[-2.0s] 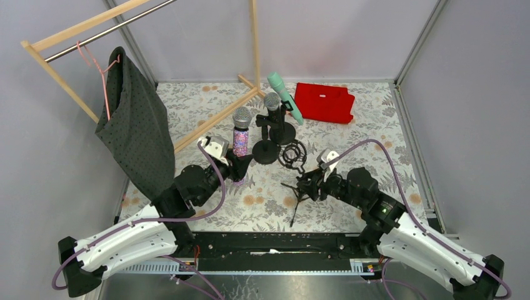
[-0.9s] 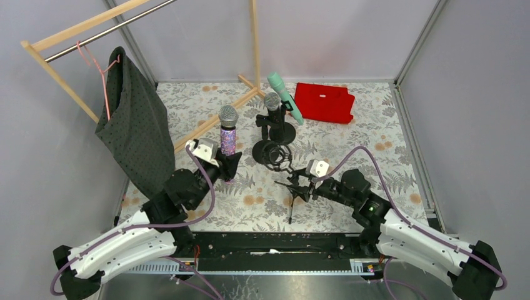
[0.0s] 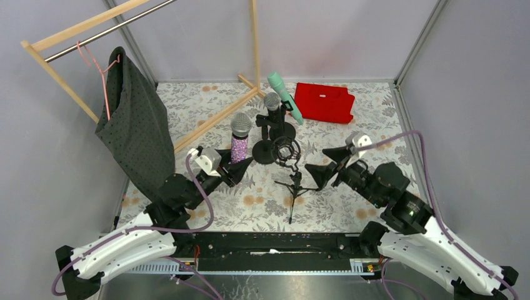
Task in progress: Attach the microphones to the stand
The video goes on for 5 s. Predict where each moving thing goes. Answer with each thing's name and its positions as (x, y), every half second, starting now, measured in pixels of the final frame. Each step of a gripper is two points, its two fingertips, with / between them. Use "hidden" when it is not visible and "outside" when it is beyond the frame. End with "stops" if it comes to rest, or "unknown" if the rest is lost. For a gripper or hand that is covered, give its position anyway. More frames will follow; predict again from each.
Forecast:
purple glitter microphone: (239, 146) (244, 147) (254, 147) (259, 146) (262, 145) (264, 146) (272, 144) (292, 135) (303, 127) stops
robot's left gripper: (244, 148)/(253, 156) (248, 149)/(257, 158) (257, 149)/(265, 158) (265, 150)/(273, 158) (268, 151)/(275, 159) (270, 152)/(277, 160) (264, 145)/(278, 163) (254, 143)/(271, 164) stops
robot's right gripper: (305, 163)/(321, 149) (296, 158)/(318, 151) (295, 153)/(313, 140) (271, 145)/(282, 134) (258, 142)/(268, 132) (256, 142)/(261, 137) (259, 142)/(265, 136) (290, 125)/(299, 120) (297, 118)/(308, 116) stops

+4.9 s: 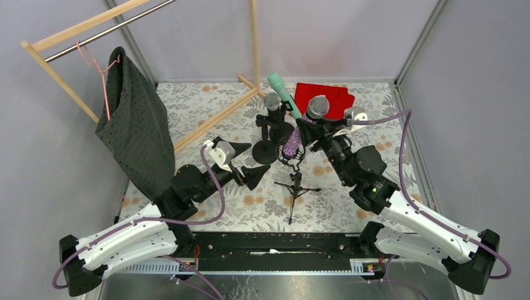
purple glitter microphone: (304, 127) (303, 128) (299, 135) (297, 140) (297, 143) (297, 145) stops
robot's right gripper: (299, 118)/(310, 114) (298, 119)/(310, 115) (292, 129)/(302, 123) (288, 138)/(297, 129) (287, 147)/(296, 139) (286, 151)/(299, 140) (286, 152)/(302, 138) (291, 145)/(302, 136) (291, 144)/(301, 136) (291, 145)/(301, 137) (289, 150)/(306, 137)

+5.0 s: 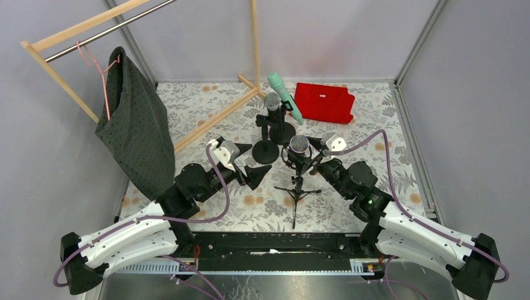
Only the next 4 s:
robot's left gripper: (253, 145)/(271, 164) (248, 142)/(268, 160) (229, 148)/(252, 158) (208, 153)/(234, 156) (199, 156)/(225, 155) (180, 157)/(205, 150) stops
robot's right gripper: (289, 150)/(306, 137) (293, 161)/(310, 144) (306, 169)/(325, 152) (317, 167)/(339, 160) (322, 162)/(347, 160) (342, 149)/(367, 155) (354, 155)/(379, 158) (353, 159)/(378, 161) (353, 160)/(378, 161)

